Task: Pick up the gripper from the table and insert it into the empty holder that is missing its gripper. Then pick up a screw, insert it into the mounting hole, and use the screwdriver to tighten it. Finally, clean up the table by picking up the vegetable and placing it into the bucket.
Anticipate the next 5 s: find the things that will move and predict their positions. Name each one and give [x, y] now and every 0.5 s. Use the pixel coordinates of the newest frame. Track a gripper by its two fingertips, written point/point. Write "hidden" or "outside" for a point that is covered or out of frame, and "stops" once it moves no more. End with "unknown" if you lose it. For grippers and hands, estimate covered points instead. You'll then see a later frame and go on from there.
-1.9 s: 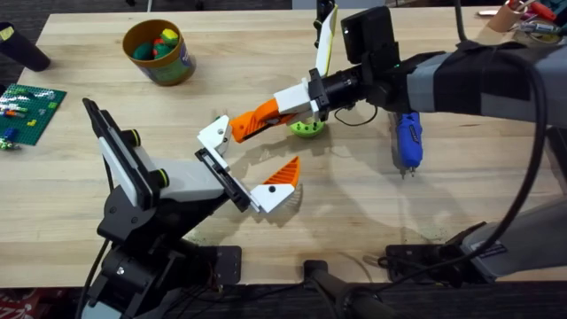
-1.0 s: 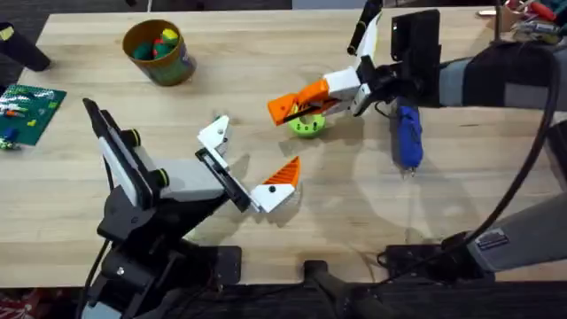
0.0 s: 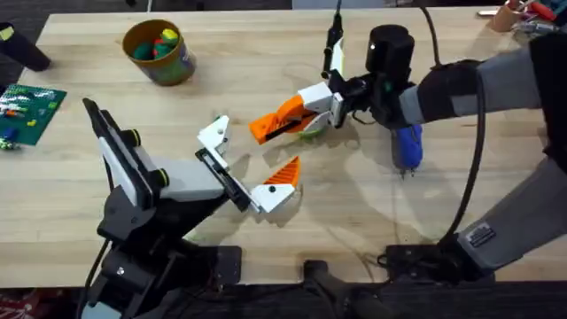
orange gripper finger: [269, 127] [261, 126] [258, 126] [254, 127] [251, 132] [248, 134] stops
robot's right gripper: [281, 120]/[281, 120] [273, 118]/[273, 118] [270, 121]/[270, 121] [268, 118]/[268, 118] [265, 121]/[265, 122] [262, 125]/[262, 125] stops

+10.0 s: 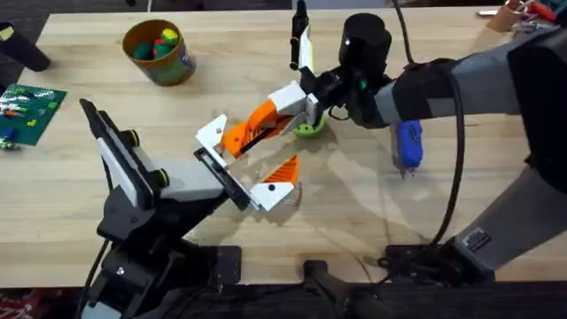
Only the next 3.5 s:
orange gripper finger: [240, 137] [238, 135] [236, 134] [234, 131] stops
robot's right gripper: [253, 126]/[253, 126] [251, 124]/[251, 124] [244, 125]/[244, 125] [240, 119]/[240, 119] [237, 117]/[237, 117] [233, 119]/[233, 119] stops

